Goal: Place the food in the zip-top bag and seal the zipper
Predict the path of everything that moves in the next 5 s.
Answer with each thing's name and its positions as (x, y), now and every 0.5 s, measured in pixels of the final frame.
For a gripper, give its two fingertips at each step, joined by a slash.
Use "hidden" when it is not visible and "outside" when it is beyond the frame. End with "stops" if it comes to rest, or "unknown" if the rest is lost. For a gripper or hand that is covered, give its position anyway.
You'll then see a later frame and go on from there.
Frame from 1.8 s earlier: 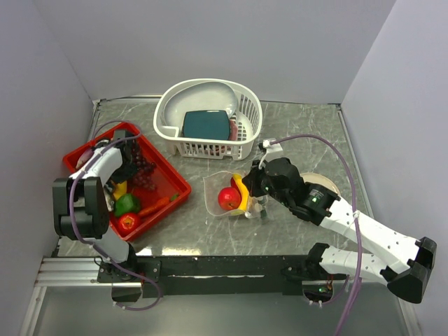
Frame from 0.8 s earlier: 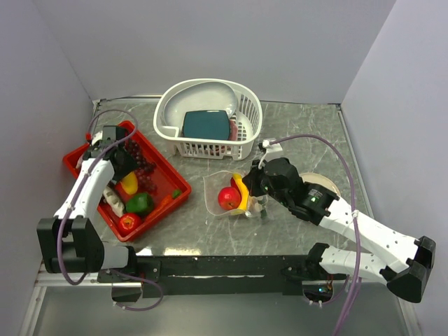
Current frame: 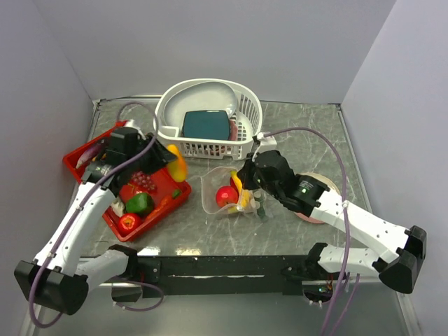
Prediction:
clear polka-dot zip-top bag: (231, 192) (231, 188) (234, 189) (237, 189) (238, 189) (236, 193) (236, 194) (239, 188) (240, 186) (239, 180) (240, 179)
yellow-orange mango: (176, 163) (209, 177) (231, 187) (239, 183) (242, 181) (240, 184) (241, 185) (244, 179) (241, 176) (238, 171) (238, 173)
red apple: (226, 197) (225, 193) (227, 196) (227, 193) (230, 194) (229, 198) (228, 200) (230, 193) (230, 192) (240, 186) (245, 188)
yellow banana: (240, 190) (240, 187) (244, 190) (246, 192) (247, 194) (247, 197) (247, 198) (250, 195) (250, 194) (247, 195) (252, 194)
robot's left gripper: (167, 163)/(175, 157) (199, 176)/(206, 170) (221, 188)/(228, 183) (229, 184)/(243, 173) (198, 185)/(213, 178) (154, 217)/(171, 203) (164, 206)/(180, 194) (180, 198)/(194, 190) (195, 201)/(207, 197) (223, 180)/(223, 180) (227, 177)/(227, 177)
robot's right gripper: (238, 173)/(238, 173) (238, 170)/(238, 170) (240, 170)/(240, 170) (244, 170)/(244, 170) (249, 168)/(249, 168) (246, 176)/(246, 176) (247, 172)/(247, 172) (253, 160)/(253, 160) (251, 162)/(251, 162) (251, 164)/(251, 164) (264, 159)/(264, 159)

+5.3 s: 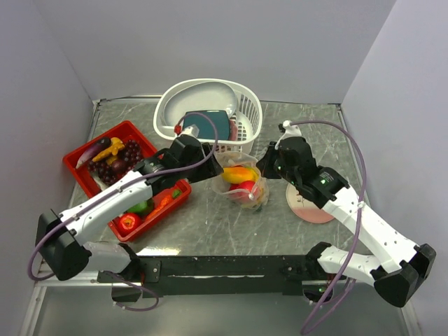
green bell pepper: (139, 204) (139, 204) (141, 204) (141, 204) (141, 200) (149, 181) (192, 166) (224, 173) (233, 178) (228, 178) (225, 179)
robot's left gripper: (208, 174)/(222, 170) (141, 191)/(154, 175) (136, 207)/(147, 188) (137, 213)/(148, 194) (137, 208)/(147, 192) (138, 187)/(151, 173) (182, 168)/(199, 160) (213, 176)/(231, 172) (222, 181)/(239, 178) (219, 173)/(241, 168) (162, 168)/(180, 153)
robot's right gripper: (258, 164)/(258, 164) (251, 167)/(251, 167) (247, 168)/(247, 168) (247, 170)/(247, 170) (247, 169)/(247, 169) (248, 169)/(248, 169) (251, 167)/(251, 167) (254, 164)/(254, 164) stops

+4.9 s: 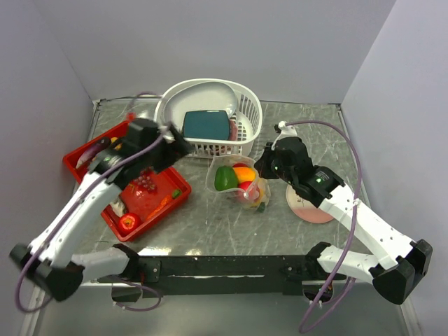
clear polka-dot zip-top bag: (238, 182) (235, 183) (234, 183) (234, 183) (234, 184) (234, 184) (236, 184) (242, 185) (247, 187) (250, 186) (251, 187)
green bell pepper: (225, 178) (224, 180) (223, 181) (223, 181) (223, 182) (223, 182) (224, 183) (228, 187) (233, 192) (235, 191) (236, 189)
red tomato: (129, 223) (129, 223) (129, 222) (129, 221) (135, 214) (141, 187) (187, 169) (236, 175) (251, 182) stops
red apple: (247, 192) (245, 194) (244, 196) (244, 197) (243, 199) (243, 200) (244, 200) (249, 200) (258, 201) stops
yellow banana: (260, 193) (258, 192) (258, 192) (258, 192) (257, 192) (257, 192) (258, 192) (262, 192) (269, 191) (271, 189) (272, 192)
robot's left gripper: (175, 162)/(195, 149) (129, 220)/(145, 199) (123, 229)/(138, 208) (124, 228)/(139, 209) (129, 223)/(141, 208) (130, 200)/(143, 185) (178, 173)/(195, 164) (225, 177)/(242, 172) (231, 181)/(253, 176) (203, 186)/(216, 183) (212, 201)/(225, 198)
robot's right gripper: (256, 165)/(256, 165) (251, 168)/(251, 168) (248, 169)/(248, 169) (248, 169)/(248, 169) (248, 170)/(248, 170) (248, 170)/(248, 170) (249, 169)/(249, 169) (254, 168)/(254, 168) (261, 166)/(261, 166) stops

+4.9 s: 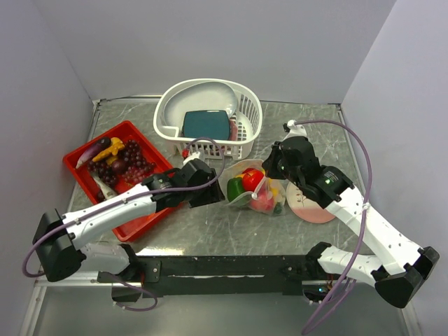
clear polka-dot zip-top bag: (252, 187) (249, 188) (246, 187) (240, 184) (237, 182) stops
yellow-orange mango: (251, 176) (246, 175) (242, 173) hidden hidden hidden hidden hidden hidden hidden hidden
green bell pepper: (237, 190) (236, 185) (233, 181) (226, 181) (226, 181) (226, 181) (224, 180) (227, 172) stops
red tomato: (253, 181) (251, 183) (247, 183) (245, 180) (246, 175) stops
red apple: (262, 200) (254, 203) (245, 203) (243, 202) (245, 198) (245, 197) (243, 197) (239, 195) stops
yellow banana: (273, 190) (269, 197) (260, 201) (248, 208) (246, 208) (246, 208) (244, 207) (238, 206) stops
robot's left gripper: (208, 202)/(224, 198) (228, 175)/(228, 175) (226, 180)/(226, 180) (227, 177)/(227, 177) (227, 175)/(227, 175) (226, 175)/(226, 175) (224, 173)/(224, 173) (230, 164)/(230, 164) (230, 165)/(230, 165) (228, 163)/(235, 162) (217, 162)/(231, 161)
robot's right gripper: (264, 164)/(264, 164) (244, 173)/(244, 173) (244, 172)/(244, 172) (245, 173)/(254, 172) (260, 184)/(271, 182) (266, 186)/(277, 183) (266, 186)/(268, 186) (253, 194)/(261, 191) (257, 191)/(263, 189) (260, 191)/(262, 190) (258, 191)/(259, 191)

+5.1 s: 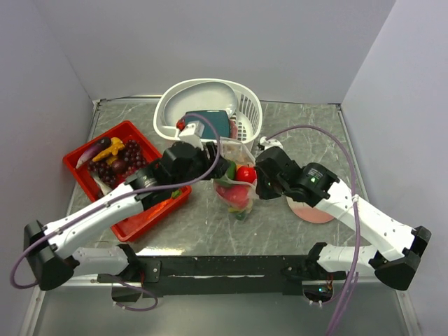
clear polka-dot zip-top bag: (235, 178) (237, 178) (234, 179) (233, 178) (234, 178) (234, 180) (246, 185) (248, 183) (249, 183) (248, 187) (248, 196)
yellow-orange mango: hidden hidden hidden (237, 171) (237, 171) (237, 173) hidden hidden hidden hidden (259, 191)
green bell pepper: (225, 173) (225, 173) hidden (222, 172) (223, 172) (223, 174) (237, 176) (240, 175) (241, 175) (242, 176) (245, 179)
red tomato: (246, 175) (244, 174) (242, 176) (242, 176) (243, 176) (243, 178) (252, 186) (256, 189) (256, 189) (254, 191) (251, 195)
red apple: (238, 195) (242, 197) hidden hidden hidden hidden (245, 200) (247, 200) hidden hidden (239, 207)
yellow banana: (239, 206) (244, 206) hidden hidden hidden hidden (254, 208) (257, 206) (257, 207) (255, 210) (253, 216)
robot's left gripper: (216, 164)/(230, 164) (233, 190)/(242, 193) (242, 192)/(251, 196) (245, 195)/(254, 198) (249, 193)/(251, 193) (251, 198)/(251, 198) (249, 211)/(249, 211) (240, 209)/(255, 213) (238, 197)/(253, 199) (252, 196)/(252, 196) (240, 200)/(240, 200)
robot's right gripper: (258, 191)/(259, 190) (252, 183)/(253, 183) (248, 184)/(249, 184) (248, 185)/(249, 185) (248, 185)/(249, 185) (249, 187)/(250, 187) (252, 188)/(253, 188) (254, 182)/(255, 182) (253, 183)/(255, 183) (252, 182)/(254, 183) (252, 172)/(254, 173)

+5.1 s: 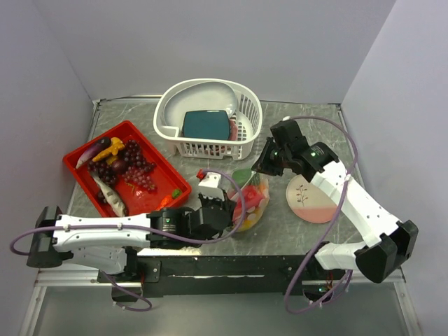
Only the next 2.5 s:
clear polka-dot zip-top bag: (248, 198) (245, 199) (258, 198) (234, 202) (223, 204) (223, 204)
yellow-orange mango: (259, 191) (258, 194) (270, 190) (243, 188) (230, 186) (230, 186)
green bell pepper: (245, 179) (245, 182) (256, 181) (232, 184) hidden hidden
red tomato: (251, 195) (248, 201) (264, 199) (226, 200) (210, 200) (210, 200)
red apple: (239, 207) (235, 205) (248, 211) (228, 220) (219, 219) (219, 219)
yellow banana: (253, 217) (247, 219) (265, 217) (249, 211) (237, 206) (237, 206)
robot's left gripper: (236, 203)/(236, 203) (231, 212)/(231, 212) (228, 204)/(233, 204) (197, 187)/(220, 183) (195, 180)/(218, 176) unknown
robot's right gripper: (254, 168)/(255, 168) (268, 155)/(270, 155) (263, 147)/(264, 148) (224, 149)/(246, 153) (251, 168)/(273, 170) unknown

